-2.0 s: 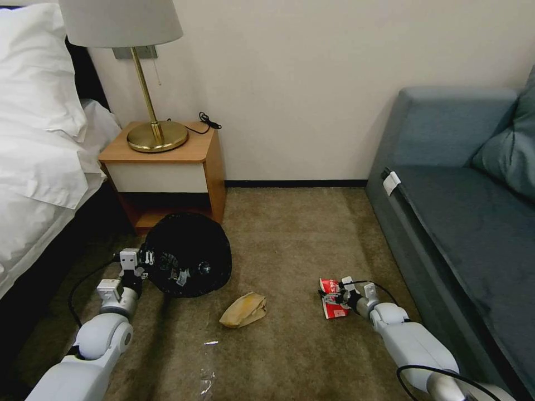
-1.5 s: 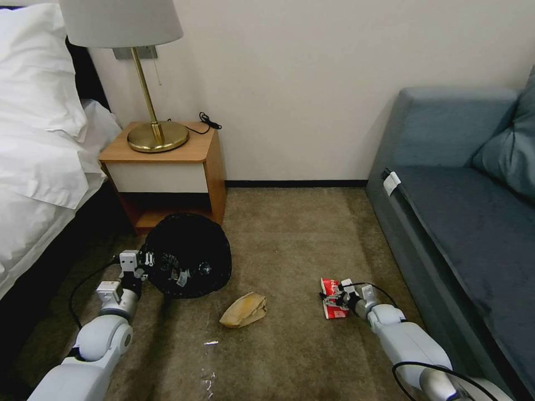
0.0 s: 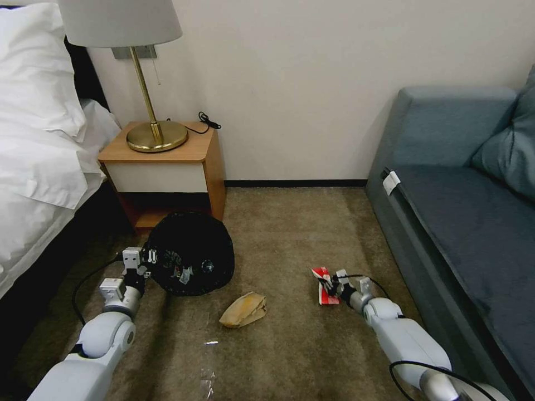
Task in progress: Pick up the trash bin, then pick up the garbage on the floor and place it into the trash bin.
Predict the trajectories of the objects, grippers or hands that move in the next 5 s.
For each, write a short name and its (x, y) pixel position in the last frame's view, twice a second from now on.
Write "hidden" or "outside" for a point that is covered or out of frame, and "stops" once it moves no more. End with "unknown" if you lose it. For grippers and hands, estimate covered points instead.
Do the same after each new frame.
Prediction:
trash bin with black liner: (190, 254) (195, 253) (200, 252) (201, 251) (202, 251) (194, 254) (178, 258) (174, 260) (177, 261) (181, 261) (176, 261)
crushed red paper cup: (326, 287) (282, 253) (238, 220) (216, 234) (201, 246) (189, 259) (175, 274) (171, 280) stops
robot's left gripper: (152, 244) (160, 241) (164, 243) (165, 242) (166, 244) (167, 243) (143, 248) (135, 253) (141, 253) (144, 254) (139, 254)
robot's right gripper: (326, 283) (294, 237) (239, 213) (205, 223) (202, 234) (196, 248) (218, 251) (248, 281) (254, 308) (254, 317) (249, 311)

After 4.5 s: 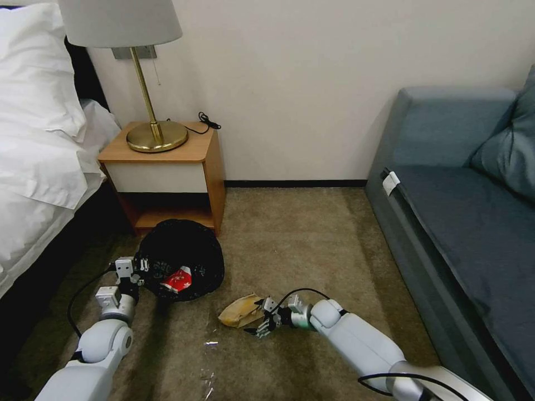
trash bin with black liner: (181, 261) (176, 261) (175, 261) (177, 261) (180, 261) (191, 258) (196, 256) (197, 254) stops
crushed red paper cup: (177, 280) (174, 280) (173, 281) (174, 281) (177, 280) (187, 277) (192, 275) stops
crumpled brown paper bag: (242, 311) (240, 312) (236, 313) (237, 312) (244, 293) (261, 257) (261, 222) (221, 216) (192, 235) (190, 247) (191, 251)
robot's left gripper: (144, 254) (139, 254) (138, 255) (139, 255) (142, 253) (156, 249) (160, 248) (163, 246) (161, 243) stops
robot's right gripper: (254, 317) (249, 311) (246, 309) (249, 309) (254, 290) (269, 258) (282, 220) (230, 214) (205, 238) (205, 241) (209, 236)

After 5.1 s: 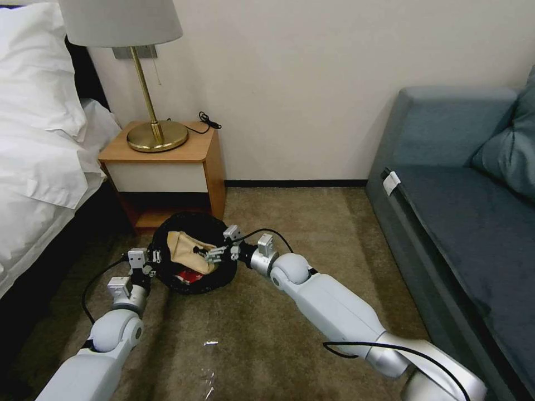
trash bin with black liner: (193, 252) (193, 255) (196, 260) (200, 261) (189, 252) (178, 244) (176, 249) (179, 258) stops
crushed red paper cup: (189, 272) (189, 275) (191, 280) (196, 282) (189, 271) (183, 260) (188, 258) (190, 261) hidden hidden hidden
crumpled brown paper bag: (191, 252) (191, 256) (199, 265) (207, 270) (197, 256) (187, 242) (187, 248) stops
robot's left gripper: (157, 245) (157, 247) (160, 252) (165, 254) (154, 257) (136, 246) (139, 256) (143, 260) (131, 255) (134, 225) (150, 221)
robot's right gripper: (209, 239) (201, 237) (204, 241) (211, 238) (195, 198) (245, 159) (294, 180) (301, 199) (315, 187) (313, 179) (320, 182)

